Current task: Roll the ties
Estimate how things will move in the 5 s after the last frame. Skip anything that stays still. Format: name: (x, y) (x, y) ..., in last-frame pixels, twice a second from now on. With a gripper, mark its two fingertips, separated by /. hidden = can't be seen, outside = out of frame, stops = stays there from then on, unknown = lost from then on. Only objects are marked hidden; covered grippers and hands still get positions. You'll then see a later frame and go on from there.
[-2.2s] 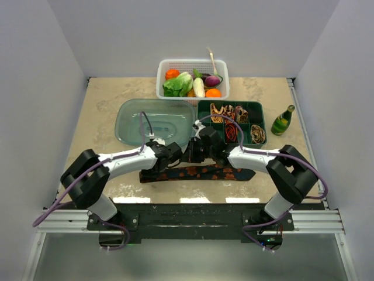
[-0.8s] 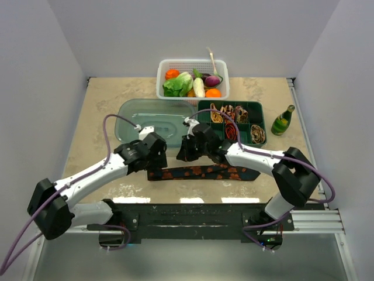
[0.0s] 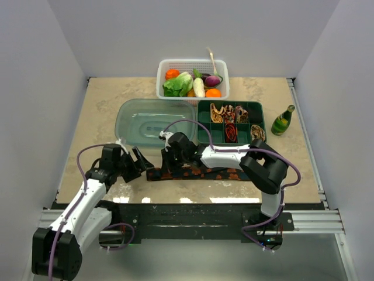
robot's left gripper: (141, 174)/(153, 166) (140, 174)/(152, 166) (140, 174)/(151, 166) (145, 179)/(155, 172) (154, 177)/(157, 175) (153, 173)/(156, 172) (154, 171)/(158, 170) (155, 167)/(160, 167) (155, 167)/(160, 167) (154, 168)/(159, 169) (151, 172)/(155, 173)
robot's right gripper: (162, 171)/(162, 171) (157, 165)/(157, 165) (157, 170)/(158, 169) (162, 174)/(162, 174) (163, 174)/(163, 174) (163, 173)/(163, 173) (163, 174)/(163, 174) (162, 174)/(162, 174) (163, 174)/(164, 174) (173, 167)/(174, 167) (186, 160)/(186, 160)

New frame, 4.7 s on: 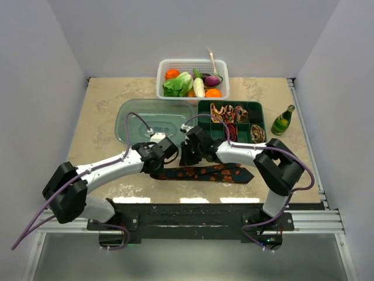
dark tie with orange flowers: (206, 174) (206, 174) (207, 174) (210, 174) (214, 174) stops
robot's left gripper: (152, 170)/(157, 170) (151, 173)/(156, 173) (157, 173)/(161, 174) (160, 172)/(169, 175) (164, 167)/(180, 170) (167, 170)/(174, 171) (177, 171)/(182, 172) (176, 167)/(186, 167) (154, 163)/(170, 160) (155, 178)/(167, 174) (161, 178)/(170, 174)
robot's right gripper: (180, 164)/(181, 164) (191, 157)/(191, 157) (194, 158)/(194, 158) (195, 159)/(195, 159) (195, 159)/(195, 159) (195, 159)/(195, 159) (195, 159)/(195, 159) (195, 158)/(195, 158) (184, 165)/(185, 165) (178, 167)/(178, 167) (176, 170)/(176, 170)

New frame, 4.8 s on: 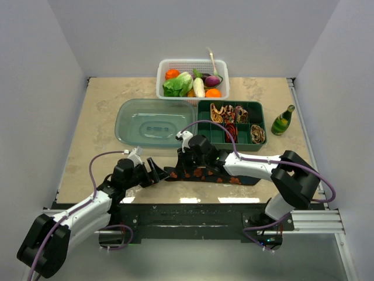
dark tie with orange flowers: (215, 174) (213, 175) (211, 175) (210, 175) (209, 175) (208, 174) (206, 172) (206, 172) (205, 172) (204, 171) (199, 171)
robot's left gripper: (158, 179)/(169, 175) (162, 176)/(171, 172) (166, 174)/(171, 172) (166, 172)/(170, 170) (165, 169)/(169, 167) (164, 167)/(168, 166) (161, 166)/(165, 165) (161, 165)/(166, 165) (164, 163)/(169, 163) (162, 162)/(168, 162) (157, 163)/(162, 163)
robot's right gripper: (176, 169)/(176, 169) (176, 172)/(176, 172) (176, 174)/(176, 174) (176, 173)/(176, 173) (175, 174)/(175, 174) (174, 173)/(174, 173) (174, 174)/(174, 174) (175, 169)/(175, 169) (172, 170)/(172, 170) (170, 170)/(170, 170) (175, 157)/(175, 157)

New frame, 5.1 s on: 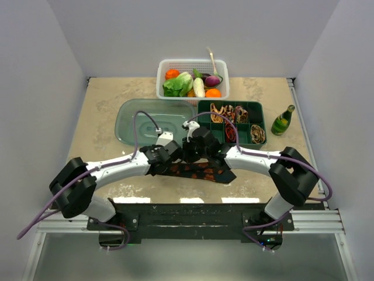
robot's left gripper: (155, 164)/(161, 165) (153, 168)/(159, 169) (157, 169)/(166, 172) (162, 167)/(176, 170) (165, 164)/(181, 167) (164, 162)/(181, 165) (163, 162)/(180, 164) (161, 163)/(178, 165) stops
robot's right gripper: (180, 157)/(180, 157) (190, 161)/(190, 161) (192, 163)/(192, 163) (192, 163)/(192, 163) (198, 160)/(200, 159) (214, 158)/(227, 157) (218, 161)/(220, 161) (219, 158)/(220, 158) (214, 165)/(223, 165) (216, 165)/(216, 165) (219, 161)/(219, 161)

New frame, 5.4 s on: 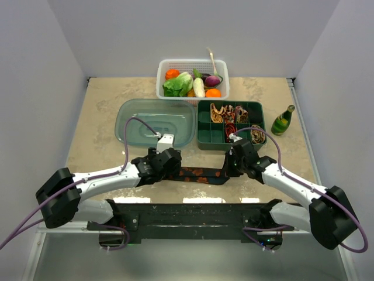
robot's left gripper: (160, 164)/(176, 165) (158, 162)/(175, 163) (147, 159)/(164, 157) (140, 166)/(152, 159) (143, 166)/(154, 160) (147, 172)/(158, 167) (156, 175)/(162, 172) (157, 172)/(161, 171) (156, 170)/(162, 169) stops
robot's right gripper: (221, 173)/(221, 173) (214, 169)/(227, 169) (185, 166)/(185, 166) (160, 169)/(160, 169) (161, 168)/(162, 168) (168, 171)/(168, 171) (168, 171)/(168, 171) (168, 170)/(168, 170) (168, 170)/(168, 170) (167, 170)/(167, 170) (174, 163)/(174, 163)

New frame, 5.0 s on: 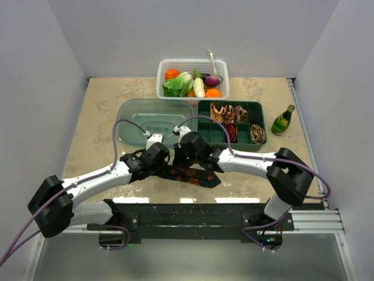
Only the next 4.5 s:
robot's left gripper: (155, 168)/(161, 168) (154, 168)/(160, 169) (157, 170)/(163, 172) (163, 171)/(169, 174) (165, 172)/(180, 177) (154, 163)/(173, 164) (148, 163)/(165, 159) (153, 170)/(167, 166) (157, 175)/(168, 171) (163, 174)/(168, 173)
robot's right gripper: (174, 163)/(174, 163) (191, 159)/(191, 159) (194, 161)/(194, 161) (195, 162)/(195, 162) (194, 159)/(194, 159) (188, 159)/(188, 159) (170, 166)/(170, 165) (169, 168)/(170, 168) (174, 171)/(175, 171) (175, 171)/(175, 171)

